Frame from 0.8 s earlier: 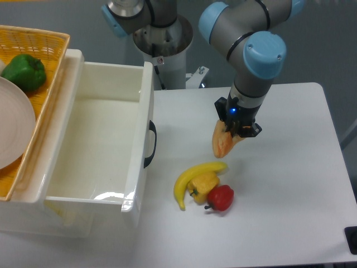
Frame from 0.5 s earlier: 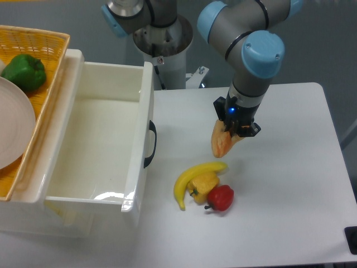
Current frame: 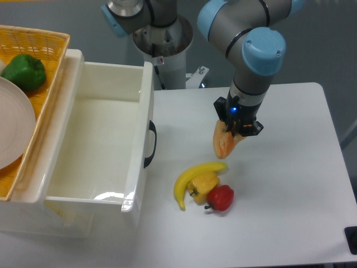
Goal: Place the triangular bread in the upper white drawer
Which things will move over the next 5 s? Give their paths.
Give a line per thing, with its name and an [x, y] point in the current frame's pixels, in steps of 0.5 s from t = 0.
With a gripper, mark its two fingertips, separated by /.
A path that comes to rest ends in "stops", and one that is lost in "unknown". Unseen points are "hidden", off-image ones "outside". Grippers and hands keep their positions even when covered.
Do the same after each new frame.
triangular bread slice: [226, 139] [224, 142] [209, 141] [193, 131] [184, 119] [160, 117] [136, 114] [123, 116] [110, 117] [100, 130] [105, 174]
gripper: [231, 133]/[230, 133] [230, 136]/[229, 136] [213, 135]/[212, 135] [197, 125]/[196, 125] [189, 114]/[187, 113] [174, 108]/[172, 107] [140, 109]/[138, 108] [122, 108]/[119, 106] [115, 115]/[108, 111] [122, 120]/[99, 107] [123, 120]/[98, 106]

